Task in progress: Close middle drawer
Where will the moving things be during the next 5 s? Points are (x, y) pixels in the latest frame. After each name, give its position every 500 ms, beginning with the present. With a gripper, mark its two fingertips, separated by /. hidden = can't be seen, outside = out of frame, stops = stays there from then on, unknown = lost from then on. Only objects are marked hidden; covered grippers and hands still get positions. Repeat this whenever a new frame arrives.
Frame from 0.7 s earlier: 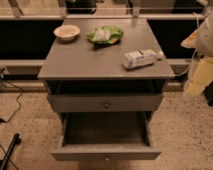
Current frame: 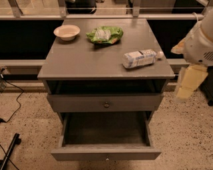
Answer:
robot gripper: (171, 51)/(179, 101) (167, 71)/(175, 122) (163, 91)/(170, 144) (166, 100)/(174, 150) (169, 109)/(177, 157) (169, 113)/(180, 162) (167, 114)/(180, 162) (155, 128)/(164, 161) (149, 141)/(152, 158) (146, 152)/(146, 156) (143, 156)/(144, 159)

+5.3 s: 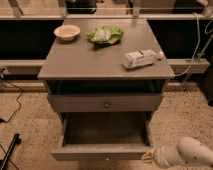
grey wooden drawer: (106, 137) (106, 137) (106, 135) (106, 131) (106, 126) (106, 125) (106, 124) (106, 122) (106, 120) stops
robot gripper: (142, 158)/(143, 161) (139, 157)/(140, 160) (136, 152)/(137, 155) (134, 146)/(135, 148) (132, 138)/(132, 140) (131, 138)/(132, 140) (132, 135)/(132, 137) (132, 131)/(132, 133) (130, 128)/(131, 130) (131, 127)/(131, 129) (131, 126)/(131, 128)

